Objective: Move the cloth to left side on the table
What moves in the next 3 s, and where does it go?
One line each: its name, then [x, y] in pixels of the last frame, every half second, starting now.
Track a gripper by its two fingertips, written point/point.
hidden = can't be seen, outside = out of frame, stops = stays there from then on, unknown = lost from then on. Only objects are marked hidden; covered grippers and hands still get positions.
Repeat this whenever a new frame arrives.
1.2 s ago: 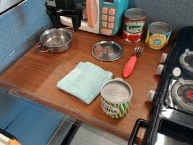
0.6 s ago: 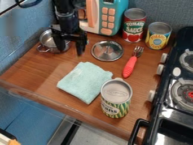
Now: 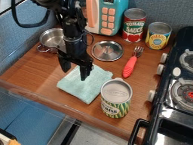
light blue folded cloth: [85, 82] [85, 82] [84, 82] [82, 81] [64, 73] [62, 72] [61, 72]
black robot gripper: [66, 72]/[83, 80] [66, 76]/[83, 83] [64, 76]/[80, 83] [57, 72]/[74, 79] [38, 66]/[56, 71] [30, 64]/[49, 68] [23, 62]/[42, 65]

